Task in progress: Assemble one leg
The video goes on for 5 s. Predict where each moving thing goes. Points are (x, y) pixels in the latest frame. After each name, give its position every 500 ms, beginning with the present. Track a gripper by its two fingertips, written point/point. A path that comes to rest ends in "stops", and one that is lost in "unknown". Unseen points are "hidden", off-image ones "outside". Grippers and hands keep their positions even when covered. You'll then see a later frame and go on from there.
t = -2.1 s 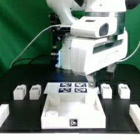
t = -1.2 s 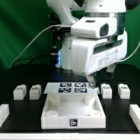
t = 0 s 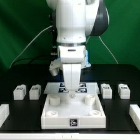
white square tabletop: (73, 111) (73, 111) (72, 111) (78, 112) (90, 115) (101, 118) (108, 119) stops
gripper: (72, 96)/(71, 88) (72, 104)/(72, 95) (72, 100)/(72, 98) (72, 99)/(72, 99) (77, 101)/(77, 100) (95, 109)/(95, 108) (101, 110)/(101, 109) (102, 112)/(100, 107) (102, 114)/(99, 105) (101, 111)/(99, 102) (114, 92)/(121, 86)

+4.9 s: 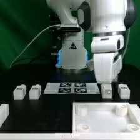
white table leg with tags: (124, 91) (124, 91) (124, 91) (124, 91) (124, 91) (124, 91) (124, 91) (124, 91) (125, 91) (125, 88) (126, 70)
gripper: (109, 96)/(113, 89) (113, 92)/(127, 86) (122, 92)/outside (121, 90)/outside (117, 85)/(137, 86) (118, 86)/(138, 87) (117, 90)/(136, 91) (118, 91)/(135, 92) (122, 91)/(131, 92) (122, 90)/(130, 91) (121, 69)/(131, 69)

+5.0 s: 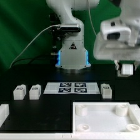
white table leg with tags: (126, 70) (129, 69) (133, 68) (132, 74) (134, 97) (134, 106) (133, 113) (134, 112) (132, 113) stops
gripper: (121, 69)/(131, 69) (125, 69)/(135, 68) (126, 62)/(138, 61) (125, 66)/(137, 65) (130, 92)/outside (129, 103)/outside (127, 108)/outside (128, 108)/outside (120, 108)/outside (118, 108)/outside (120, 97)/outside

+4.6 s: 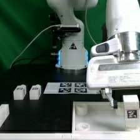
gripper: (118, 108)/outside (121, 93)/outside (114, 97)/outside (114, 103)/outside (120, 105)/(139, 105) (124, 104)/(137, 107) (130, 103)/(138, 107) (129, 103)/(139, 108) (127, 102)/outside (119, 104)/outside (122, 106)/outside

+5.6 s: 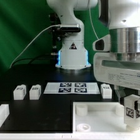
gripper: (126, 105)/(137, 109) (134, 104)/(135, 109) (130, 102)/outside (123, 105)/outside (116, 108)/outside (125, 108)/(138, 110) (128, 106)/(131, 111) (130, 105)/(130, 111) (124, 104)/outside (120, 110)/outside (129, 110)/outside

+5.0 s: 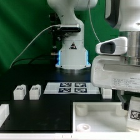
gripper: (129, 110)/outside (126, 109)/(134, 114) (130, 107)/(129, 113) (125, 106)/outside (117, 110)/outside (120, 112)/outside (125, 112)/(136, 116) (130, 109)/(129, 114) (129, 107)/(130, 117) (124, 108)/outside (120, 109)/outside

